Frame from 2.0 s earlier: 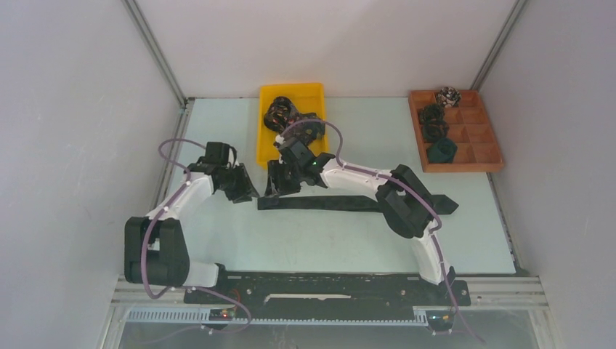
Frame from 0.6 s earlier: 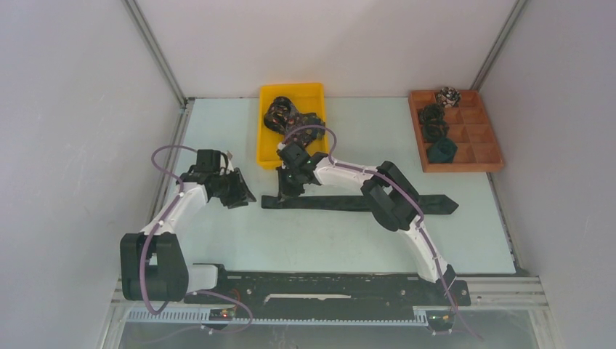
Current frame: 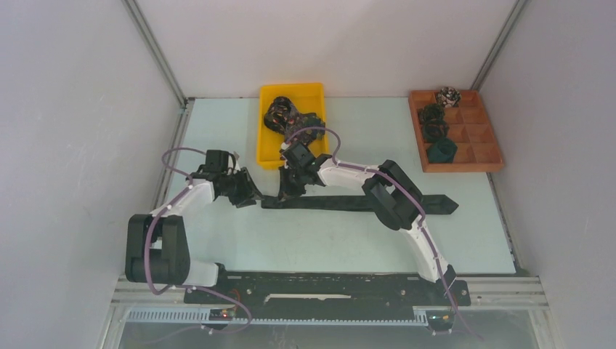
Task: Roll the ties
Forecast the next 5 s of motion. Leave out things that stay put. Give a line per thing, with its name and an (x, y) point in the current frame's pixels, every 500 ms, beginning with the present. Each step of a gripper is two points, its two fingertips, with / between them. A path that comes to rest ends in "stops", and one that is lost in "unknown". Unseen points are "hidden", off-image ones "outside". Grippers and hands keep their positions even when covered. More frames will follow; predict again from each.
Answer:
dark green tie: (362, 203) (362, 203) (362, 203) (362, 203) (360, 204) (356, 205) (353, 205) (350, 205) (346, 206) stops
robot's right gripper: (280, 201)/(280, 201) (280, 201)/(280, 201) (280, 201)/(280, 201) (280, 201)/(280, 201) (279, 200)/(283, 200) (275, 195)/(275, 195) (271, 204)/(271, 204) (271, 207)/(271, 207) (263, 208)/(263, 208) stops

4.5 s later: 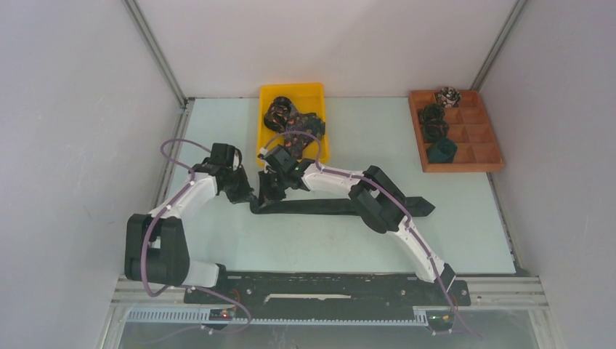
robot's left gripper: (254, 199)/(254, 199) (260, 201)/(260, 201) (263, 202)/(263, 202) (266, 203)/(273, 200) (269, 205)/(274, 203) (272, 207)/(274, 206) (274, 206)/(274, 206) (267, 217)/(267, 217) (252, 215)/(260, 211) (249, 208)/(260, 202) (254, 206)/(263, 200)
robot's right gripper: (258, 207)/(258, 207) (261, 209)/(261, 209) (273, 205)/(273, 205) (278, 199)/(278, 199) (274, 199)/(274, 199) (274, 198)/(274, 198) (273, 200)/(273, 200) (270, 204)/(270, 204) (271, 204)/(271, 204) (274, 207)/(274, 207) (275, 206)/(275, 206)

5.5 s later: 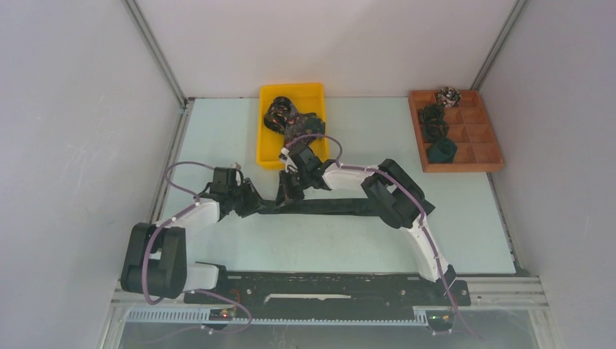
robot's left gripper: (260, 209)/(267, 205) (264, 206)/(264, 206) (258, 203)/(258, 203) (256, 202)/(256, 202) (255, 197)/(255, 197) (260, 201)/(260, 201) (265, 203)/(265, 203) (268, 205)/(276, 204) (275, 203)/(276, 203) (274, 203)/(274, 203) (265, 199)/(272, 197)
robot's right gripper: (276, 206)/(276, 206) (277, 204)/(278, 204) (272, 200)/(274, 200) (267, 203)/(267, 203) (261, 202)/(261, 202) (264, 207)/(264, 207) (272, 209)/(272, 209) (283, 202)/(283, 202) (282, 204)/(282, 204) (276, 200)/(276, 200) (276, 205)/(276, 205)

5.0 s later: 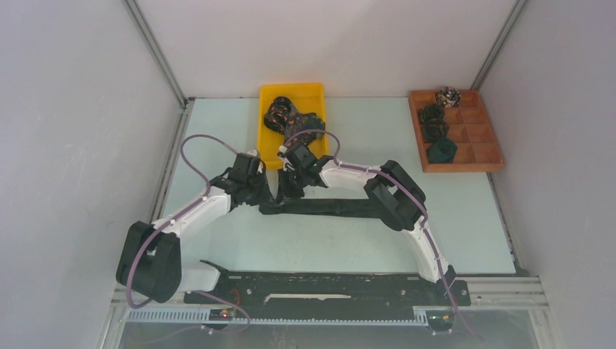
robot's left gripper: (266, 199)/(272, 198) (249, 209)/(263, 204) (255, 207)/(267, 203) (259, 210)/(270, 206) (269, 207)/(269, 207) (269, 207)/(269, 207) (267, 207)/(267, 207) (265, 207)/(265, 207) (262, 202)/(262, 202) (265, 202)/(265, 202) (270, 204)/(270, 204)

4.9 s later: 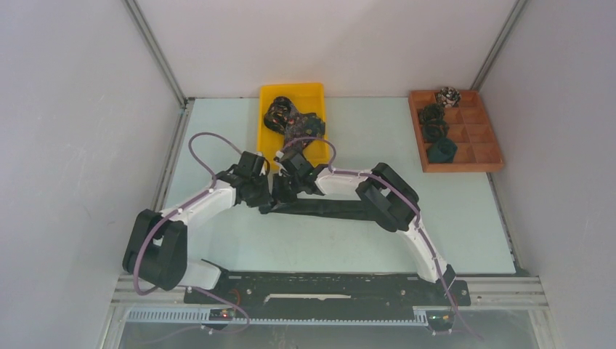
robot's left gripper: (270, 203)/(270, 203) (275, 206)/(275, 206) (276, 206)/(281, 206) (279, 207)/(286, 206) (279, 205)/(292, 203) (279, 202)/(292, 200) (277, 198)/(289, 195) (261, 198)/(278, 192) (256, 204)/(272, 197) (261, 205)/(275, 199) (268, 208)/(280, 203)
robot's right gripper: (269, 209)/(269, 209) (283, 212)/(283, 212) (290, 213)/(290, 213) (290, 210)/(290, 210) (293, 212)/(293, 212) (293, 210)/(293, 210) (289, 205)/(289, 205) (281, 198)/(281, 198) (283, 204)/(283, 204) stops

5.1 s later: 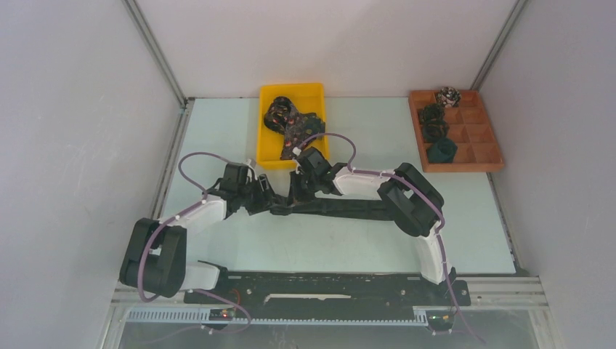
dark green tie: (335, 208) (336, 208) (336, 208) (335, 208) (331, 208) (326, 206) stops
robot's left gripper: (269, 208)/(281, 203) (275, 209)/(285, 204) (277, 208)/(285, 205) (280, 207)/(282, 206) (274, 201)/(276, 200) (270, 196)/(273, 196) (264, 198)/(267, 198) (265, 198)/(268, 198) (269, 198)/(272, 198) (274, 199)/(280, 200) (283, 203)/(294, 205)
robot's right gripper: (287, 206)/(287, 206) (287, 206)/(287, 206) (287, 205)/(287, 205) (287, 205)/(287, 205) (284, 204)/(284, 204) (281, 207)/(281, 207) (293, 208)/(293, 208) (302, 203)/(302, 203) (307, 197)/(307, 197) (309, 195)/(309, 195) (311, 191)/(311, 191)

